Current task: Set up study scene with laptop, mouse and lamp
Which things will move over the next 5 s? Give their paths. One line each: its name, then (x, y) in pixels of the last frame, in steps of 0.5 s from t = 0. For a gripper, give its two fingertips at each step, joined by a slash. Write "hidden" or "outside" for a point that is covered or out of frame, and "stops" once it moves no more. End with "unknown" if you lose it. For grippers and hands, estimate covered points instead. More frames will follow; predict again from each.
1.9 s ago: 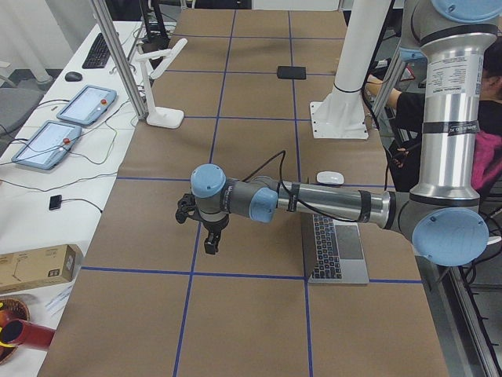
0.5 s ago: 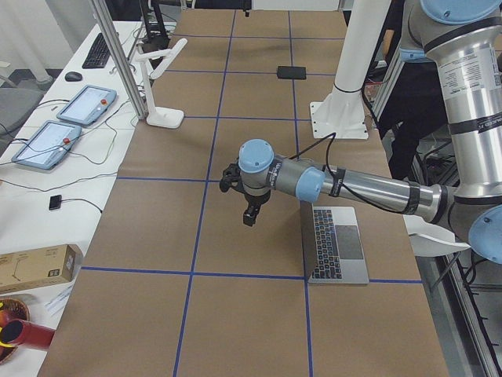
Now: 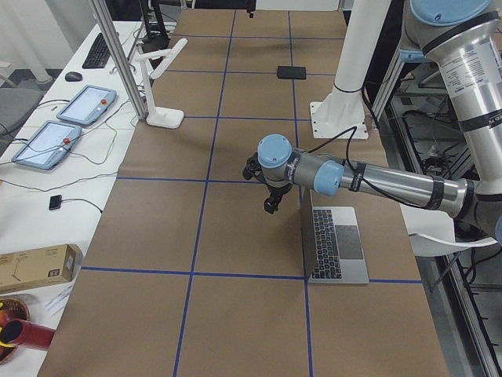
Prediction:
grey laptop: (333, 243) (333, 243) (333, 243) (333, 243) (333, 243) (333, 243) (333, 243) (333, 243) (333, 243) (332, 241) (322, 238)
robot's left gripper: (275, 208)/(289, 187) (293, 196)/(307, 176) (300, 192)/(316, 173) (301, 193)/(319, 176) (301, 198)/(321, 183) (297, 205)/(319, 195) (294, 212)/(316, 206) (298, 213)/(310, 210) (298, 217)/(306, 215) (301, 218)/(304, 217) (300, 216)/(301, 216)

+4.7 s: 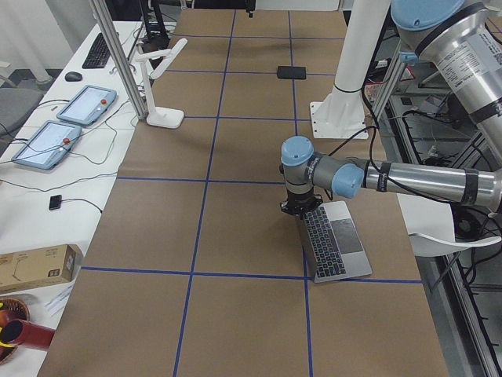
grey laptop: (331, 240) (314, 237) (297, 233) (286, 230) stops
robot's left gripper: (301, 218)/(303, 217) (296, 215)/(298, 215) (279, 207)/(281, 207) (248, 183)/(250, 183) (234, 168)/(236, 168) (232, 171)/(239, 171) (234, 175)/(249, 175) (237, 180)/(252, 179) (240, 184)/(259, 182) (244, 184)/(263, 181) (248, 185)/(262, 183)

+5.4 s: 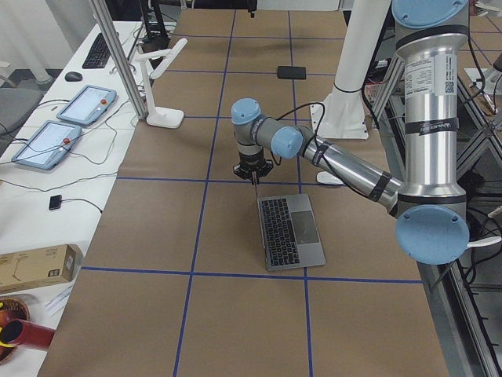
grey laptop: (288, 230) (285, 224) (281, 218) (275, 208) (259, 185) (253, 169) (247, 161) (236, 156) (225, 151) (221, 149) (220, 149)
robot's left gripper: (253, 183)/(258, 183) (255, 179)/(256, 179) (255, 173)/(256, 173) (246, 158)/(247, 158) (234, 130)/(235, 130) (234, 115)/(235, 115) (230, 101)/(231, 101) (220, 95)/(220, 95) (209, 95)/(210, 95) (206, 96)/(206, 97) (207, 99)/(208, 99)

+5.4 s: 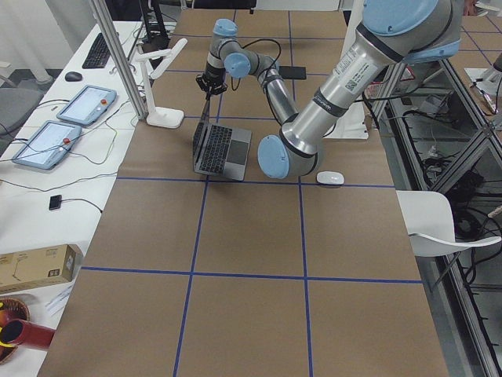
robot's left gripper: (208, 99)/(208, 100) (208, 101)/(208, 101) (207, 99)/(210, 100) (203, 91)/(221, 96) (229, 113)/(249, 109) (264, 144)/(276, 128) (291, 155)/(289, 138) (305, 173)/(300, 156) (307, 173)/(303, 155) stops
robot's right gripper: (252, 13)/(250, 7) (252, 13)/(250, 7) (252, 12)/(250, 7) (252, 12)/(250, 7) (252, 12)/(250, 7) (257, 20)/(255, 15) (266, 35)/(264, 31) (277, 47)/(274, 43) (285, 49)/(283, 44) (288, 58)/(286, 54) (291, 65)/(289, 60)

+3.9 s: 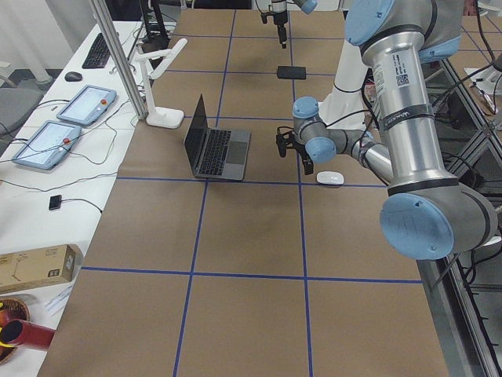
black mouse pad: (291, 72) (291, 72) (291, 72) (291, 72) (291, 72) (291, 72) (291, 72) (291, 73) (289, 72) (283, 69) (274, 67)
robot's right gripper: (284, 48)/(282, 43) (288, 56)/(286, 52) (291, 64)/(288, 60) (294, 66)/(291, 62) (295, 68)/(292, 63) (295, 68)/(293, 64) (295, 68)/(293, 65) (295, 69)/(293, 66) (294, 67)/(294, 67) (290, 64)/(290, 64) (280, 56)/(280, 56)

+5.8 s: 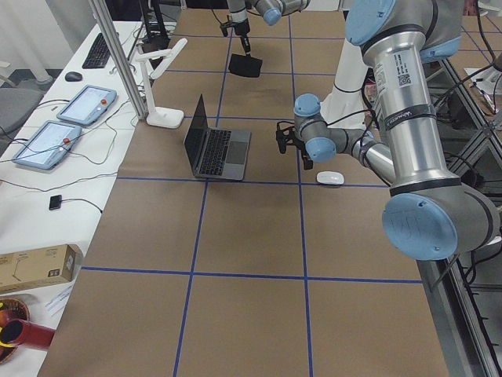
black mouse pad: (245, 66) (241, 66) (237, 70) (239, 95) (240, 101) stops
robot's left gripper: (306, 168)/(301, 150) (305, 169)/(301, 151) (305, 172)/(300, 153) (309, 176)/(304, 158) (318, 178)/(313, 161) (327, 183)/(324, 166) (327, 183)/(326, 166) (328, 184)/(327, 167) (330, 184)/(329, 168) stops
robot's right gripper: (249, 58)/(249, 58) (240, 60)/(240, 60) (241, 59)/(241, 58) (242, 59)/(239, 55) (239, 63)/(233, 56) (239, 64)/(232, 57) stops

